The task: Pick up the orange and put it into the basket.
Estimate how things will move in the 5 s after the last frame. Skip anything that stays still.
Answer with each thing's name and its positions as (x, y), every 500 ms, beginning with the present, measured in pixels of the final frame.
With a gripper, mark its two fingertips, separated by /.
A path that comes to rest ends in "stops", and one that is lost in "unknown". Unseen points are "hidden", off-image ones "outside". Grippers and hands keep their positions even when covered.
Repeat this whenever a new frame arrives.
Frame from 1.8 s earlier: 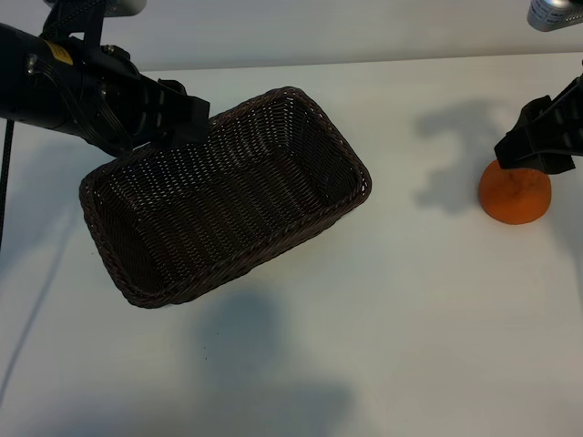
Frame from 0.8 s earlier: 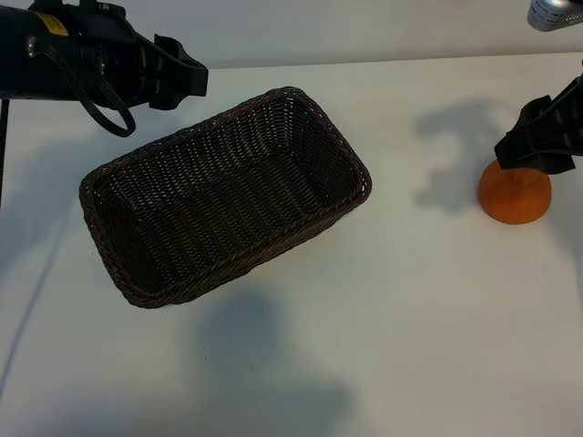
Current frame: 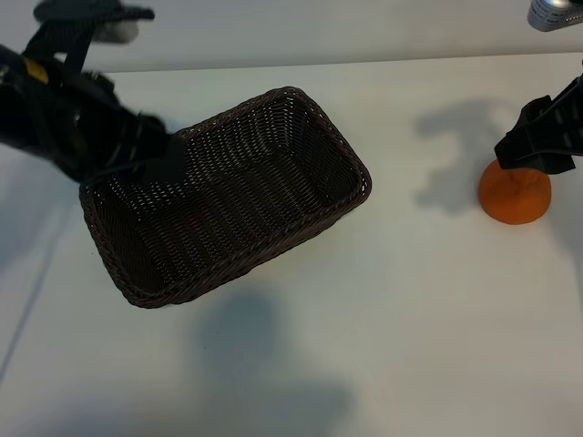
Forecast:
dark brown wicker basket: (225, 198) (225, 198) (225, 198) (225, 198) (230, 201) (239, 207) (244, 217) (244, 234) (223, 238) (212, 233) (219, 234)
robot's left gripper: (143, 163)/(181, 170) (32, 195)/(80, 195) (32, 214)/(86, 204) (74, 239)/(124, 225) (105, 253)/(151, 238) (121, 265)/(164, 250) (133, 259)/(162, 248) (131, 257)/(160, 247) (103, 229)/(132, 218) (100, 169)/(131, 160) (110, 171)/(141, 162)

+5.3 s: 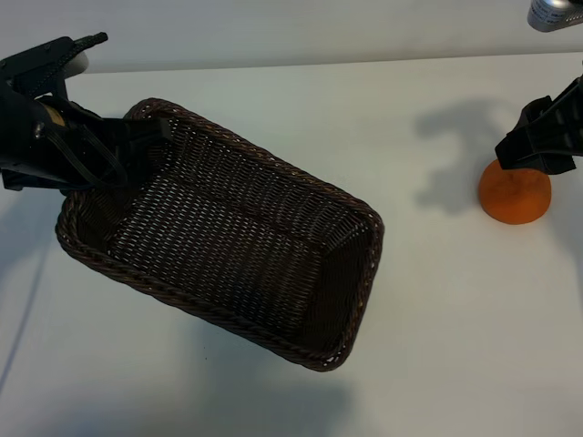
dark brown wicker basket: (223, 236) (228, 219) (260, 179) (283, 156) (285, 165) (287, 175) (285, 180) (286, 180) (282, 177) (281, 180) (288, 189)
robot's left gripper: (119, 172)/(149, 162) (122, 164)/(151, 153) (144, 122)/(168, 108) (168, 122)/(189, 105) (174, 129)/(192, 110) (179, 152)/(197, 134) (179, 161)/(198, 143) (183, 163)/(201, 146) (179, 162)/(197, 143) (171, 178)/(188, 159) (178, 180)/(195, 160)

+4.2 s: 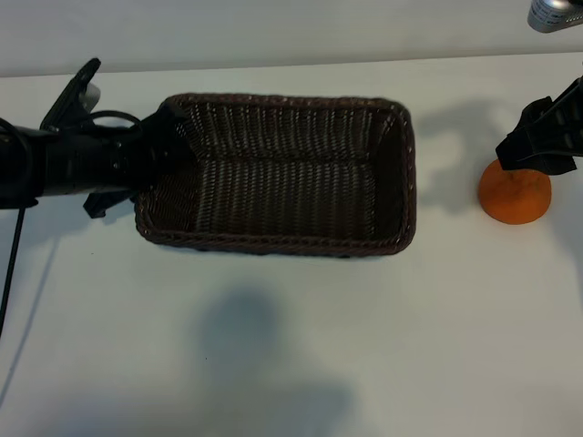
dark brown wicker basket: (278, 175) (284, 184) (291, 194) (298, 199) (303, 201) stops
robot's left gripper: (172, 169)/(190, 150) (171, 178)/(189, 159) (181, 186)/(206, 155) (184, 180)/(212, 146) (182, 192)/(214, 162) (170, 210)/(205, 185) (162, 197)/(198, 174) (115, 168)/(157, 154) (3, 136)/(57, 133) outside outside

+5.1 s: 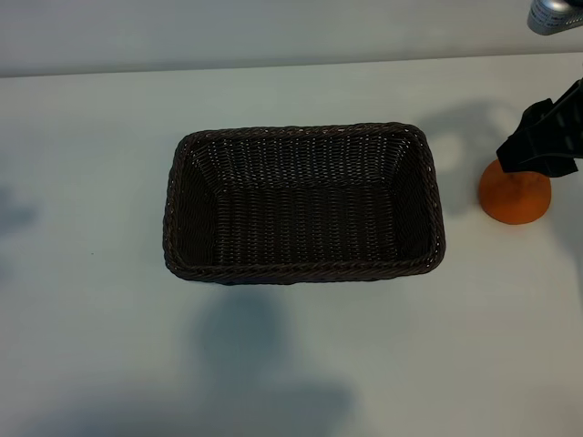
robot's right gripper: (507, 160)/(556, 145) (507, 160)/(556, 145) (507, 160)/(556, 145) (507, 160)/(555, 145) (507, 160)/(555, 145) (508, 162)/(556, 146) (508, 165)/(556, 149) (508, 164)/(556, 148) (508, 162)/(556, 146) (508, 149)/(558, 135) (514, 133)/(565, 119)

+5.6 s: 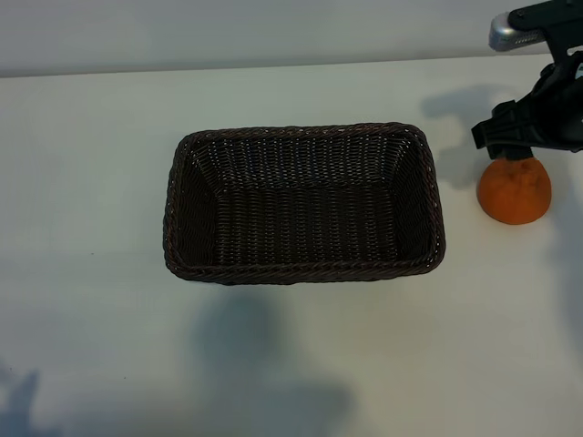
orange: (515, 189) (515, 189) (515, 189) (515, 189) (515, 189) (519, 170) (554, 120) (488, 134) (400, 161) (348, 185) (340, 206)
robot's right gripper: (495, 150)/(543, 139) (486, 166)/(531, 156) (497, 161)/(543, 154) (490, 171)/(534, 164) (492, 187)/(519, 182) (513, 170)/(519, 169) (562, 86)/(571, 84) (494, 113)/(501, 110) (363, 149)/(369, 145) (335, 186)/(340, 183) (326, 208)/(331, 205)

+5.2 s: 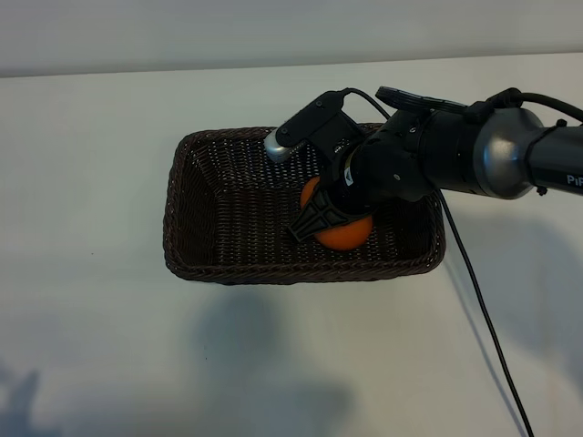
robot's right gripper: (326, 208)/(331, 204) (325, 210)/(331, 205) (314, 223)/(355, 192) (301, 147)/(343, 117) (401, 72)/(446, 52) outside outside outside outside outside outside

